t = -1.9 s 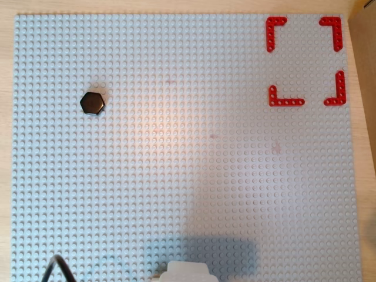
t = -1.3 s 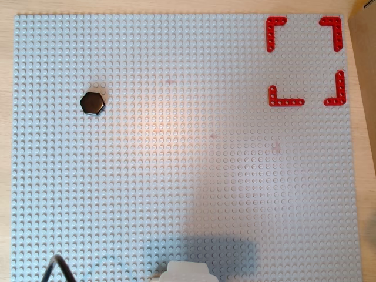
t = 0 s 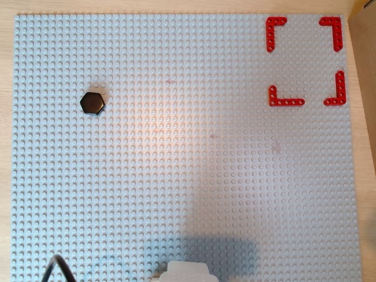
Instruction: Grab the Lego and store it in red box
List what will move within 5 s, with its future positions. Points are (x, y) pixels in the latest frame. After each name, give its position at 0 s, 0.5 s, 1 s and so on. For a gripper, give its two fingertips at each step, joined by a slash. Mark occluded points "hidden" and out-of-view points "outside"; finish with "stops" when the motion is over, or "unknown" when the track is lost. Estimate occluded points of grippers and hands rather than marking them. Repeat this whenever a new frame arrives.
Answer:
white robot gripper: outside outside outside outside outside (94, 113)/(127, 102) (87, 100)/(121, 89) (74, 87)/(108, 75) (67, 92)/(101, 79) (60, 97)/(93, 83) (63, 99)/(96, 85)

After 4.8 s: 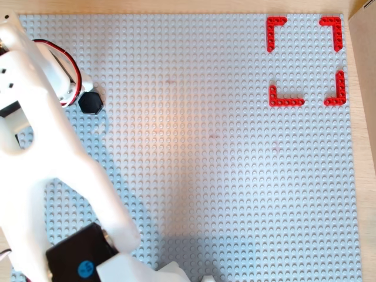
black hexagonal Lego piece: (90, 103) hidden hidden hidden hidden hidden hidden hidden hidden hidden (316, 72)
white robot gripper: (56, 100)/(89, 86) (73, 96)/(106, 84) (83, 98)/(116, 87) (85, 107)/(115, 98) (87, 108)/(109, 102) (142, 95)/(165, 91) (212, 78)/(235, 78) (281, 61)/(306, 65) (289, 61)/(316, 66) (297, 62)/(326, 68) (304, 62)/(336, 69)

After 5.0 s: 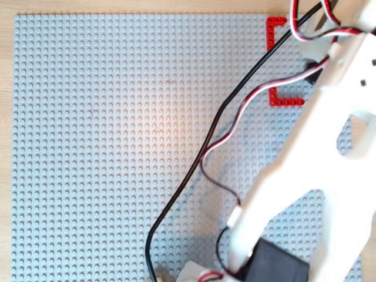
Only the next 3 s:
white robot gripper: (304, 62)/(336, 69) (240, 128)/(274, 132) (177, 193)/(212, 194) outside outside outside outside

